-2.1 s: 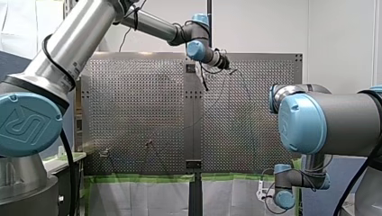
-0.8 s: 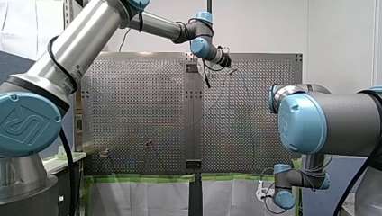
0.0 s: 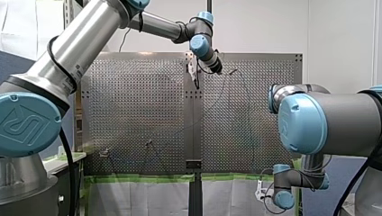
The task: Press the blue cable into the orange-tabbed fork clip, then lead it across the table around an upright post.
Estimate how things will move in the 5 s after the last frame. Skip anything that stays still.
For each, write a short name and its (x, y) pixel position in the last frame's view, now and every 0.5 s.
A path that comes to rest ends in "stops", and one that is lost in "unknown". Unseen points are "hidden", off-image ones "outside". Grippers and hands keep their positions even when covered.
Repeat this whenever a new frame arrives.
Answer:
robot's left gripper: (219, 69) (221, 68) (229, 62) (230, 72) (227, 71) (221, 84) (212, 92) (205, 107) (196, 122) (185, 130) (180, 141)

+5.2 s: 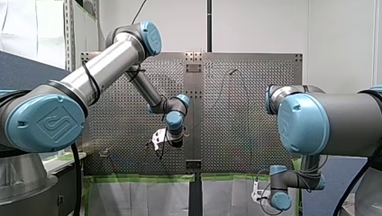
blue cable: (199, 122) (198, 122) (198, 122) (197, 120) (196, 117) (195, 118) (196, 118) (197, 118) (198, 117) (196, 115) (195, 112)
robot's left gripper: (178, 144) (175, 143) (176, 144) (168, 150) (164, 157) (160, 165) (161, 166) (162, 166) (152, 166) (147, 169) (141, 168)
robot's right gripper: (269, 198) (269, 198) (268, 198) (269, 198) (269, 197) (273, 196) (270, 193) (269, 183) (270, 178) stops

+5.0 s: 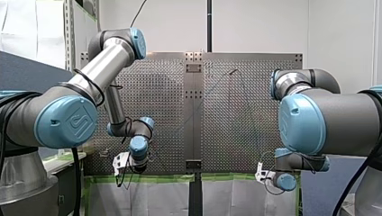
robot's left gripper: (141, 168) (139, 159) (139, 158) (138, 156) (139, 150) stops

